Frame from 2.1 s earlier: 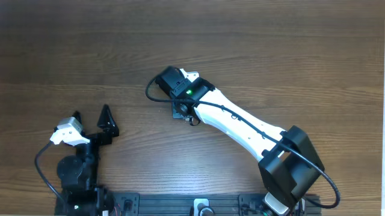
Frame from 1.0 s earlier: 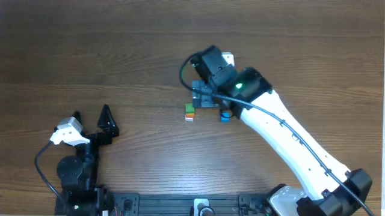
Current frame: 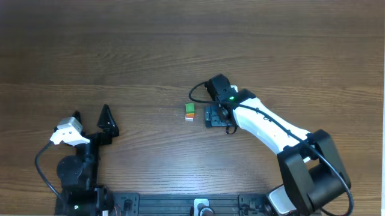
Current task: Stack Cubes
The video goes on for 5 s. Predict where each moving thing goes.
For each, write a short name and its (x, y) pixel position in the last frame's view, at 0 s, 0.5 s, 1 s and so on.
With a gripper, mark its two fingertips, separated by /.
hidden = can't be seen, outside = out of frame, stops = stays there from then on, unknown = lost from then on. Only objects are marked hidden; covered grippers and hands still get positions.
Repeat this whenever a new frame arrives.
robot's right gripper: (214, 118)/(239, 118) (216, 117)/(234, 117) (220, 117)/(229, 117) (223, 117)/(226, 117) (215, 107)/(219, 107) (191, 103)/(195, 103) stops

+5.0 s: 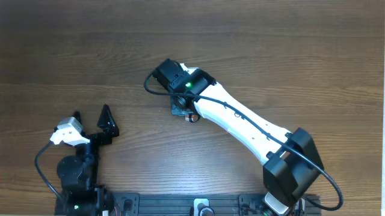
robot's right gripper: (189, 105)/(193, 105) (190, 105)/(193, 105) (185, 105)/(199, 104) (170, 96)/(200, 93) (228, 51)/(260, 54) (273, 75)/(308, 82) (282, 107)/(316, 116) (280, 109)/(311, 119) (272, 110)/(303, 115) stops

